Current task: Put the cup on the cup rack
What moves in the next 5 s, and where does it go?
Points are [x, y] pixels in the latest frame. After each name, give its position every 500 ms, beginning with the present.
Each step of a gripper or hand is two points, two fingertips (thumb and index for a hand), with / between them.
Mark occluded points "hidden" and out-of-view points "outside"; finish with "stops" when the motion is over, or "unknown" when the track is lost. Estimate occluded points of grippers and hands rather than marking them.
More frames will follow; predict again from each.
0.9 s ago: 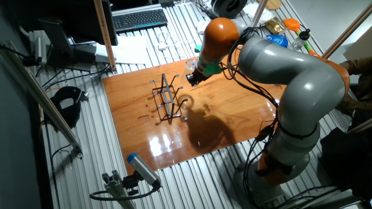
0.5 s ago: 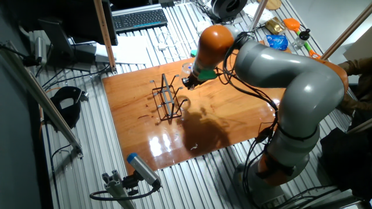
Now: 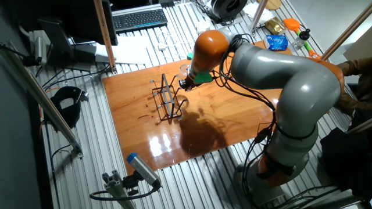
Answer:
clear plastic cup: [187, 75] [185, 77] [185, 77] [184, 79] [184, 81] stops
human hand on the left: outside outside outside outside outside [335, 81]/[332, 78] [336, 80]/[332, 78] [340, 86]/[334, 87] outside outside outside
human hand on the right: outside outside [338, 73]/[334, 71] [338, 74]/[335, 71] [338, 75]/[334, 71] [338, 75]/[335, 72] [338, 73]/[334, 71] outside outside outside [328, 74]/[324, 72]
gripper: [186, 89]/[189, 88] [185, 90]/[189, 89] [185, 90]/[189, 90] [185, 92]/[188, 91] [185, 94]/[188, 93] stops

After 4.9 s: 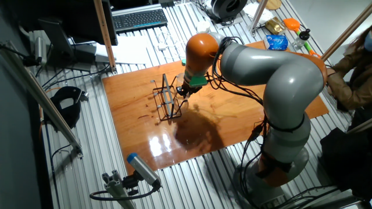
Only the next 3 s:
clear plastic cup: [183, 83] [182, 85] [180, 88] stops
gripper: [185, 96]/[188, 95] [183, 97]/[186, 97] [181, 100]/[184, 100] [181, 100]/[185, 99] [181, 98]/[186, 98] [185, 93]/[190, 93] [193, 85]/[195, 84]

